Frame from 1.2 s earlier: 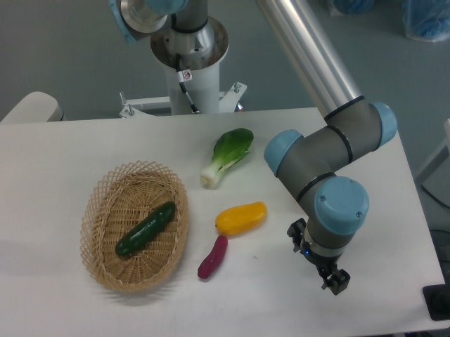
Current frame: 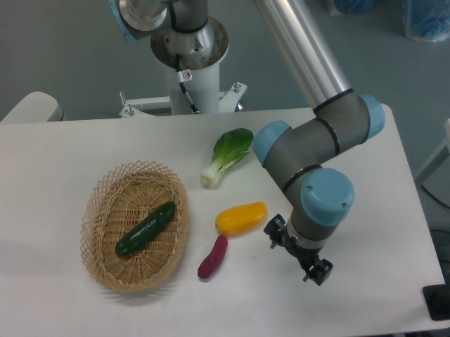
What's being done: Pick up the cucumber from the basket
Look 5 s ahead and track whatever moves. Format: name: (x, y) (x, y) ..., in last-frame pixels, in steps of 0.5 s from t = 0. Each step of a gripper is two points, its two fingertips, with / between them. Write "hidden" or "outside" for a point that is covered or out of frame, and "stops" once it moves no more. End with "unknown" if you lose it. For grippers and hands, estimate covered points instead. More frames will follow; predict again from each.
dark green cucumber: (146, 229) (146, 229) (146, 229) (146, 229) (145, 229) (142, 228) (141, 227) (154, 229) (180, 235) (230, 249) (257, 256)
gripper: (308, 277)/(278, 247) (269, 263)/(238, 235) (205, 242)/(177, 214) (173, 228)/(145, 204) (167, 228)/(139, 205) (159, 229)/(138, 212) (151, 222)/(146, 219) (160, 218)/(155, 215) (191, 225)/(186, 222) (244, 240)/(239, 236) (286, 256)/(282, 252)

